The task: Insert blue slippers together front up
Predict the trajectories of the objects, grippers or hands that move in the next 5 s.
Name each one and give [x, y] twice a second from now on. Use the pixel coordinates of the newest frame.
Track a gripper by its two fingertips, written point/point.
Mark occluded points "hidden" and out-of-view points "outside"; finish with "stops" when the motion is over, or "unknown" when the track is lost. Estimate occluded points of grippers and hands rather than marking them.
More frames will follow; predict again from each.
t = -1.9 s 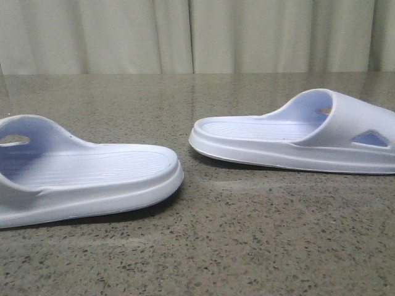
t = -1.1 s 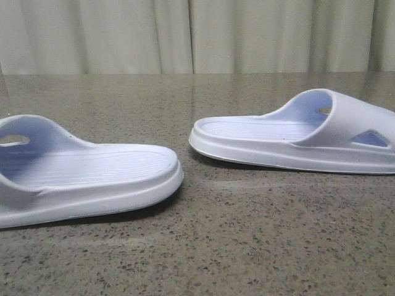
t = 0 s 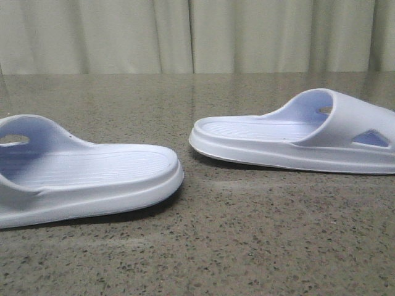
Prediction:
pale blue slipper: [77, 175] [77, 175] [77, 175] [77, 175] [77, 175] [77, 175] [77, 175] [77, 175] [77, 175] [79, 167] [84, 148]

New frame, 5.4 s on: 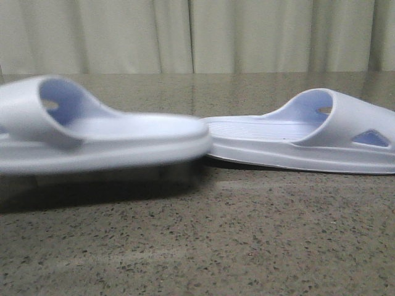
pale blue slipper: [88, 133] [94, 27] [94, 36] [94, 39] [94, 42] [93, 44] [93, 44] [92, 44] [94, 46] [105, 41] [108, 27]
pale blue slipper: [306, 137] [306, 137] [306, 137] [306, 137] [306, 137] [302, 136] [298, 122] [273, 41] hidden hidden [123, 3]
right gripper: outside outside outside outside outside outside [389, 51]/[394, 117] [388, 45]/[393, 67] outside outside outside

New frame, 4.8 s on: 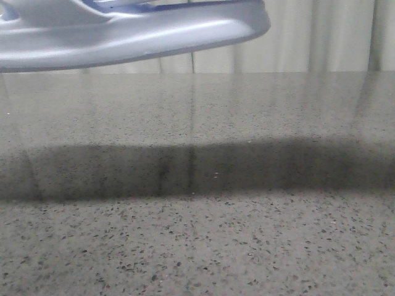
pale blue slipper: [117, 32] [94, 20] [88, 12] [131, 25] [99, 52] [99, 48] [112, 33] [111, 62] [113, 109] [133, 125] [135, 137]
pale blue slipper: [123, 3] hidden hidden hidden [169, 15] [167, 14] [158, 5] [187, 31] [230, 75] [248, 95] [248, 101]
left gripper: outside outside outside outside outside outside outside outside outside [49, 108]/[42, 131] [53, 102]/[37, 145]

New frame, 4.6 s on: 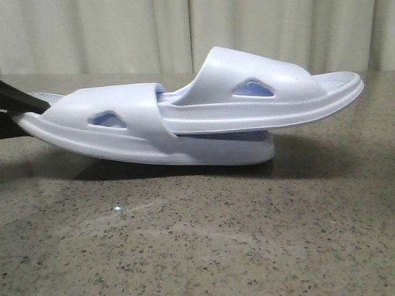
pale blue slipper: [137, 128] [135, 139] stops
left gripper: [49, 108]/[42, 131] [54, 101]/[35, 148] outside outside outside outside outside outside outside outside outside

